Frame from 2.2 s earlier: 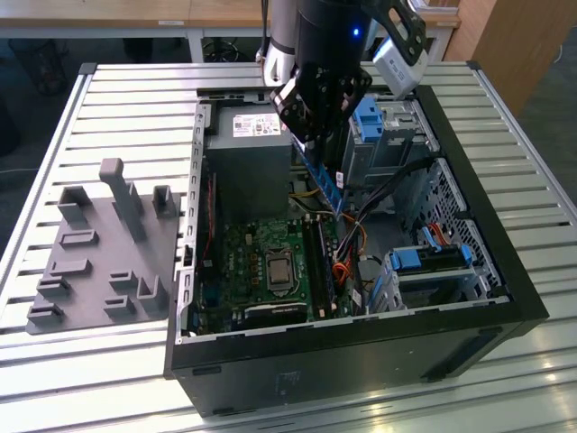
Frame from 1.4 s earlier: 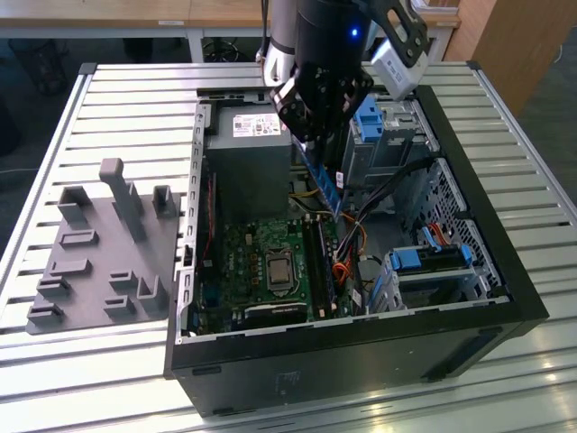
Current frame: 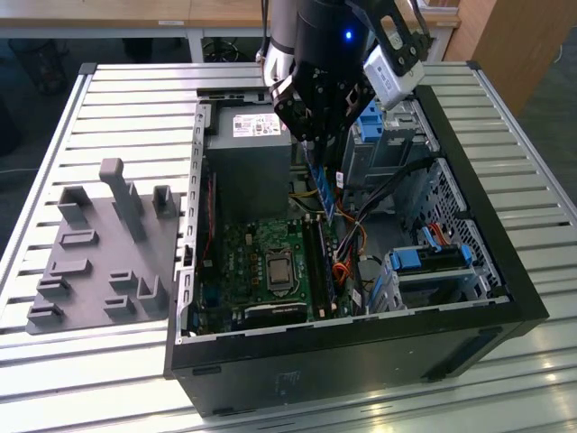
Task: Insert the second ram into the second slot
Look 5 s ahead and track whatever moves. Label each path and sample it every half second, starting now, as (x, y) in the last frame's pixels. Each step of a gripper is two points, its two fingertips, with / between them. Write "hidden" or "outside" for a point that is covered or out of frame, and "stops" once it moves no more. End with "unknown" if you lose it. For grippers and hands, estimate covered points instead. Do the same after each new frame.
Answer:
blue RAM stick: (318, 180) (318, 181) (319, 181) (319, 182) (319, 182) (319, 186) (319, 190) (319, 193) (319, 196) stops
black robot gripper: (315, 168)/(320, 167) (315, 168)/(320, 167) (315, 169)/(321, 168) (315, 169)/(321, 168) (315, 170)/(321, 169) (315, 173)/(322, 172) (316, 177)/(322, 176) (316, 181)/(322, 180) (316, 183)/(322, 183) stops

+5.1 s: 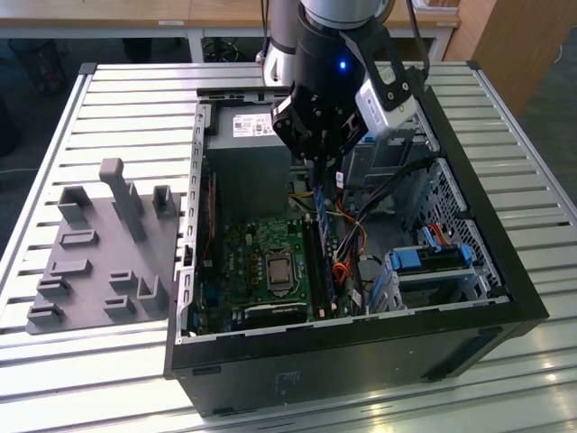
blue RAM stick: (319, 200) (319, 203) (318, 205) (318, 207) (318, 209) (318, 211) (318, 213) (318, 215) stops
black robot gripper: (316, 188)/(321, 187) (315, 190)/(321, 189) (315, 193)/(321, 192) (315, 195)/(321, 194) (315, 197)/(321, 196) (315, 199)/(320, 198) (315, 201)/(320, 200) (314, 202)/(320, 201) stops

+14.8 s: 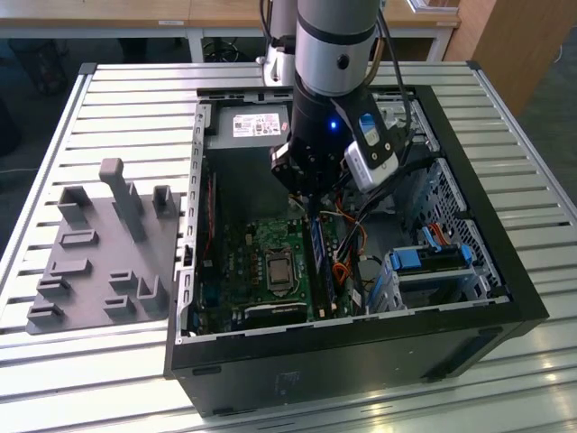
blue RAM stick: (316, 237) (316, 238) (315, 240) (315, 241) (315, 243) (315, 244) (314, 247) (313, 250) (315, 253) stops
black robot gripper: (312, 226)/(317, 225) (312, 227)/(317, 226) (312, 228)/(317, 227) (312, 229)/(317, 229) (311, 231)/(317, 230) (311, 232)/(316, 232) (310, 235)/(315, 234) (310, 238)/(315, 237) (311, 243)/(316, 242) (311, 246)/(317, 245) (312, 247)/(317, 246)

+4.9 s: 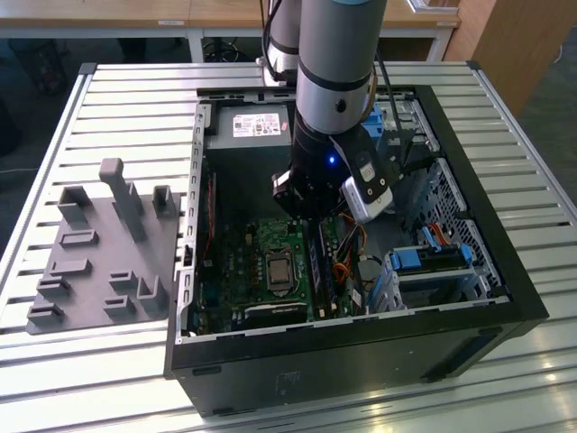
blue RAM stick: (315, 258) (315, 258) (316, 258) (316, 259) (316, 259) (316, 260) (316, 263) (316, 267) (316, 271) stops
black robot gripper: (312, 247)/(317, 246) (313, 247)/(318, 246) (313, 247)/(318, 246) (313, 248)/(318, 247) (313, 248)/(318, 247) (313, 249)/(318, 248) (313, 252)/(318, 251) (313, 256)/(318, 255) (313, 260)/(318, 259) stops

